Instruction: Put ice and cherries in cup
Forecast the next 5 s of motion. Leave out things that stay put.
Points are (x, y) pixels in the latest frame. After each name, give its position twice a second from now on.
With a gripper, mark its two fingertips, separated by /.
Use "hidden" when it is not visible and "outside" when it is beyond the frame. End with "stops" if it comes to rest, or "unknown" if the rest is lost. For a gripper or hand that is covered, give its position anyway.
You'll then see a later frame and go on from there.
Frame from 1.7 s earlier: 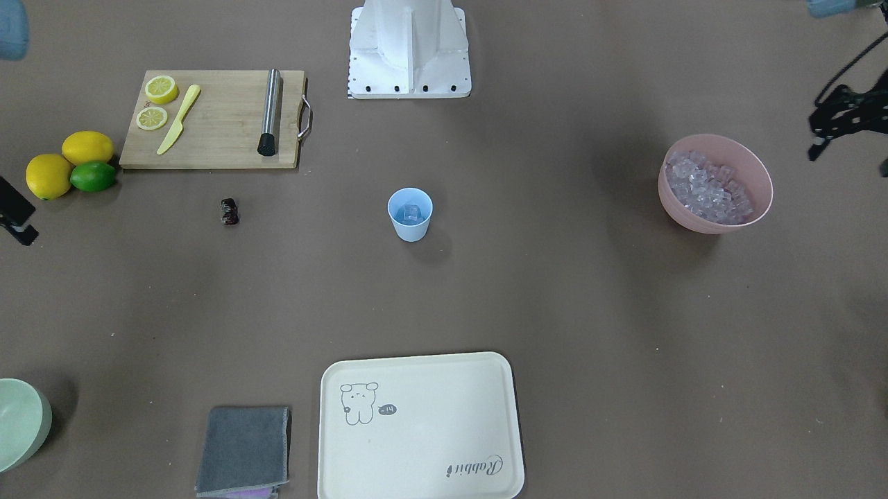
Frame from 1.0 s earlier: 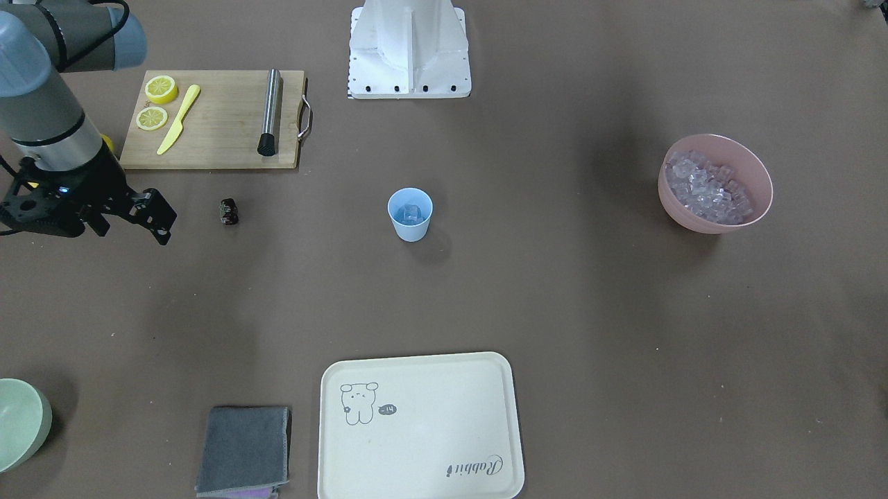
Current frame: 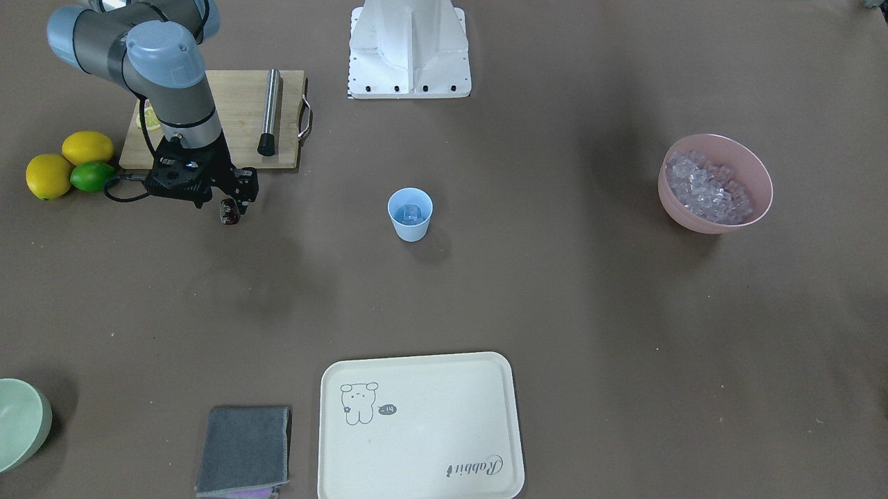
dark cherries: (229, 211) (229, 211) (229, 211) (229, 211) (249, 211) (283, 211) (318, 211) (356, 213) (394, 214) (413, 215) (413, 215)
robot's right gripper: (241, 211)/(197, 205) (228, 209)/(198, 204) (229, 207)/(208, 204) (228, 208)/(210, 205) (221, 210)/(220, 210) (249, 212)/(248, 211) (328, 193)/(326, 193) (387, 176)/(386, 176) (405, 175)/(402, 176) (427, 169)/(385, 174) (409, 172)/(356, 177)

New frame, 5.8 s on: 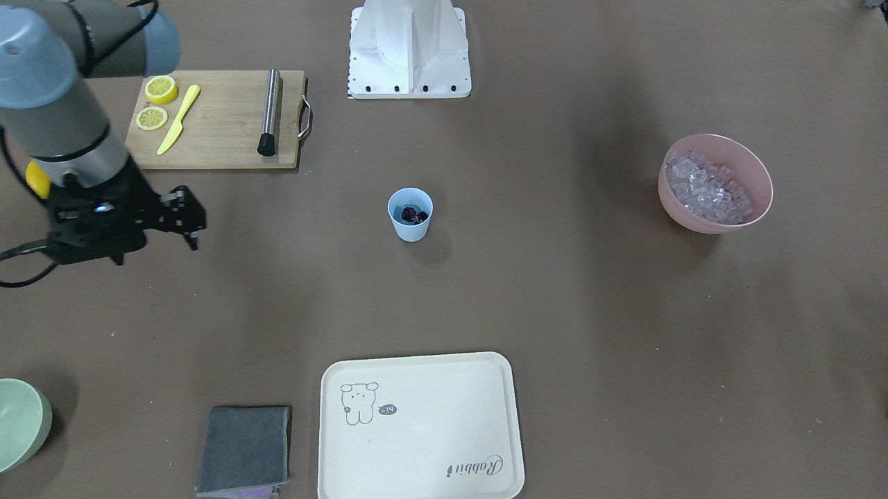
robot's left gripper: outside outside/(882, 150) outside/(887, 147) outside outside stops
robot's right gripper: (190, 244)/(122, 259) outside outside outside outside outside outside stops

